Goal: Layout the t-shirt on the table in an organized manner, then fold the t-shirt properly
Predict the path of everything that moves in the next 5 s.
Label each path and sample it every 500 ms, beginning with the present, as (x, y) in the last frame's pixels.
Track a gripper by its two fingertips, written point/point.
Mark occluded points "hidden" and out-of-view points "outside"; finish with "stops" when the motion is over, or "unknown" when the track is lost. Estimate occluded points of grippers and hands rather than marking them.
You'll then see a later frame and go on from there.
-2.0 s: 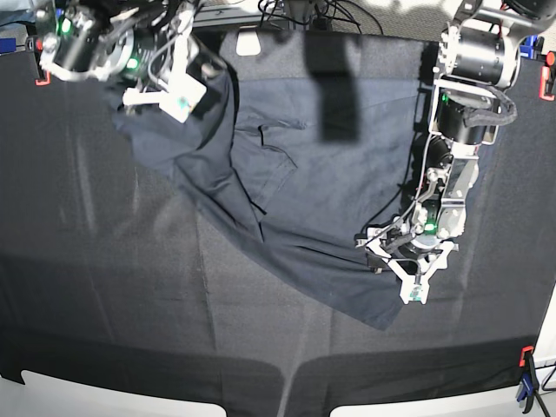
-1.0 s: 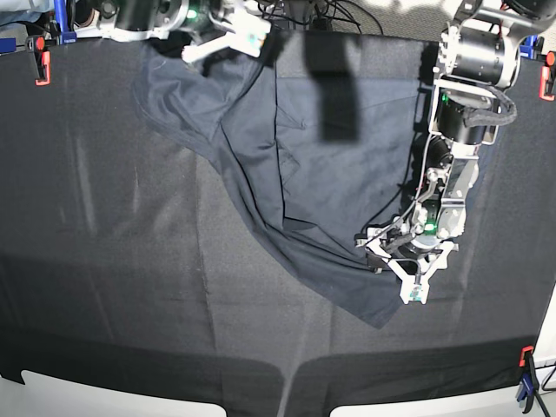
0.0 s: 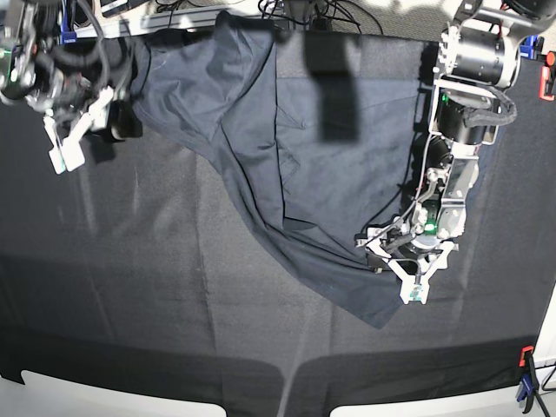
dark blue t-shirt: (320, 168) (321, 168) (321, 168) (321, 168) (321, 168) (321, 168) (324, 168) (319, 171) (304, 180) (291, 190) (284, 209)
robot's left gripper: (398, 255)/(369, 251) (398, 255)/(369, 251) (398, 254)/(369, 251) (398, 255)/(369, 251) (398, 254)/(369, 251) (398, 254)/(369, 250) (398, 254)/(369, 250) (398, 254)/(369, 251) (398, 254)/(369, 251) (398, 261)/(368, 258) (402, 298)/(371, 295)
robot's right gripper: (132, 134)/(121, 137) (156, 107)/(154, 109) (163, 117)/(159, 120) (161, 118)/(161, 118) (138, 186)/(138, 186) (150, 178)/(143, 182) (203, 98)/(193, 107) (144, 175)/(143, 175) (88, 261)/(88, 261) (100, 326)/(100, 326) (99, 380)/(99, 380)

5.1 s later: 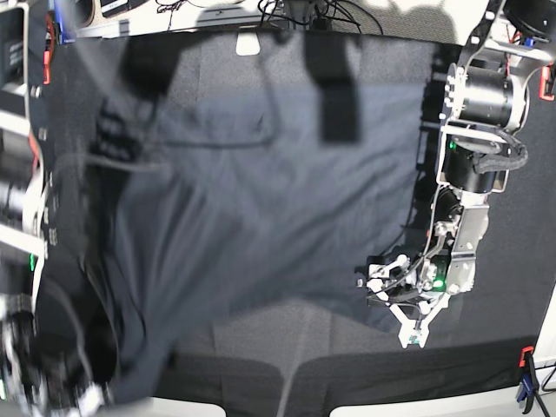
dark blue t-shirt: (282, 213) (281, 247) (281, 245) (281, 243) (281, 243) (281, 242) (281, 242) (281, 242) (281, 242) (282, 242) (297, 244)
robot's left gripper: (402, 298)/(371, 295) (402, 298)/(371, 296) (402, 290)/(372, 287) (402, 290)/(372, 287) (402, 296)/(371, 293) (405, 332)/(374, 330) (419, 321)/(390, 322) (431, 293)/(403, 294) (399, 288)/(377, 286) (398, 292)/(383, 291) (437, 307)/(437, 307)
robot's right gripper: (100, 399)/(100, 399) outside (143, 396)/(143, 396) (136, 400)/(126, 400) (108, 381)/(93, 379) (111, 294)/(98, 295) (123, 233)/(109, 236) (163, 179)/(145, 185) (166, 184)/(147, 190) stops

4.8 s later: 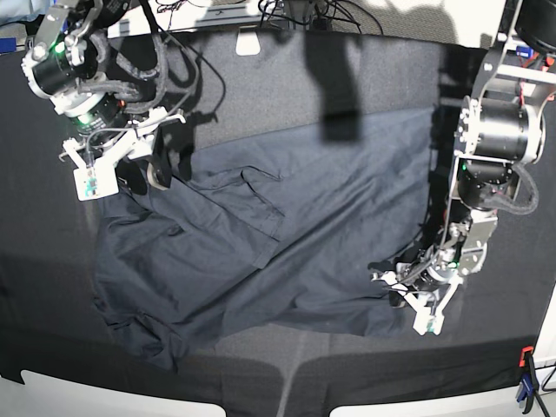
dark blue t-shirt: (283, 242) (318, 246) stops
robot's left gripper: (395, 301)/(395, 301) (482, 307)/(482, 307) (491, 310)/(468, 313) (455, 338)/(431, 339) (445, 312)/(421, 312) (438, 268)/(415, 268) (437, 256)/(414, 257) stops
robot's right gripper: (166, 184)/(147, 190) (166, 184)/(146, 190) (193, 195)/(166, 207) (248, 246)/(225, 259) (286, 270)/(266, 282) (292, 263)/(273, 275) (285, 272)/(285, 272) (294, 294)/(294, 295) (297, 257)/(281, 271) (286, 266)/(285, 266) (288, 242)/(287, 243)

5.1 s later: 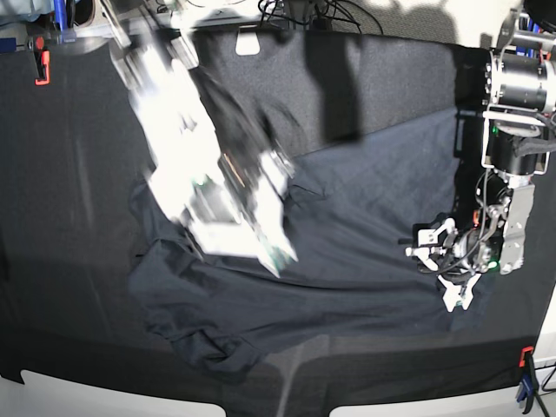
dark blue t-shirt: (318, 243) (304, 226) (303, 224) (301, 222) (301, 221) (301, 221) (298, 220) (278, 215) (268, 213) stops
robot's left gripper: (436, 251)/(413, 251) (430, 236)/(407, 234) (430, 235)/(407, 234) (426, 238)/(404, 235) (425, 238)/(403, 236) (425, 238)/(402, 236) (425, 238)/(403, 236) (423, 237)/(401, 235) (393, 263)/(373, 250) (434, 219)/(412, 199) (484, 123)/(466, 99)
robot's right gripper: (270, 216)/(269, 217) (156, 147)/(155, 147) (85, 80)/(84, 80) (66, 155)/(52, 158) (102, 182)/(94, 179) (140, 203)/(133, 200) (106, 201)/(105, 200) (43, 201)/(42, 201) (43, 196)/(33, 191) (33, 189)/(21, 187) (35, 166)/(18, 171)

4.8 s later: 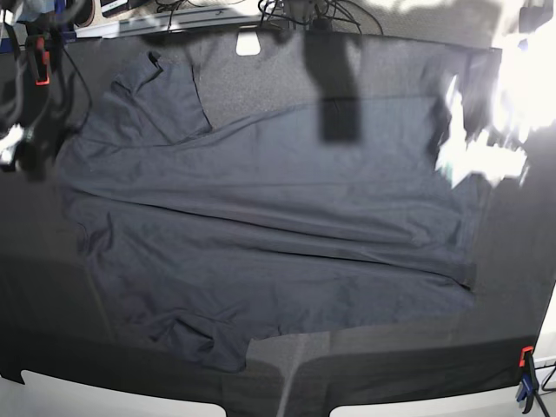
robot's left gripper: (466, 160)/(446, 137) (476, 109)/(460, 89) (472, 108)/(455, 88) (482, 106)/(467, 86) (483, 109)/(472, 88) (482, 114)/(471, 94) (463, 111)/(455, 94) (483, 97)/(483, 97) (484, 110)/(475, 91) (458, 107)/(452, 88) (477, 109)/(470, 89)
robot's right gripper: (34, 166)/(19, 169) (38, 174)/(21, 180) (58, 178)/(41, 185) (77, 195)/(63, 204) (108, 161)/(90, 170) (109, 162)/(91, 170) (117, 129)/(99, 138) (168, 95)/(154, 105) (187, 89)/(174, 101) stops

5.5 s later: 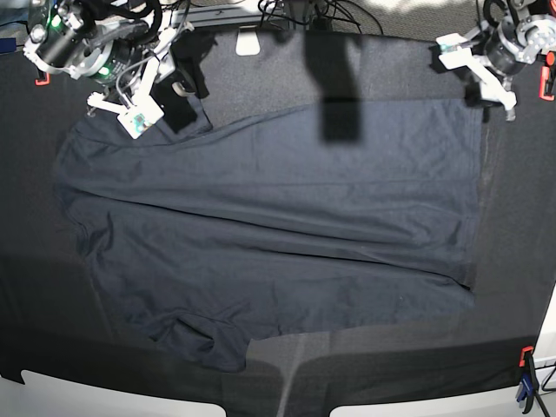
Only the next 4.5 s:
robot's left gripper: (471, 105)/(468, 85) (477, 116)/(473, 97) (465, 107)/(462, 90) (467, 86)/(467, 86) stops
robot's right gripper: (188, 89)/(174, 101) (188, 89)/(174, 100) (188, 91)/(175, 102) (189, 91)/(175, 102) (172, 53)/(161, 67) (160, 56)/(152, 70) (137, 35)/(134, 49) (140, 47)/(132, 60) (135, 64)/(120, 71) (149, 60)/(133, 65)

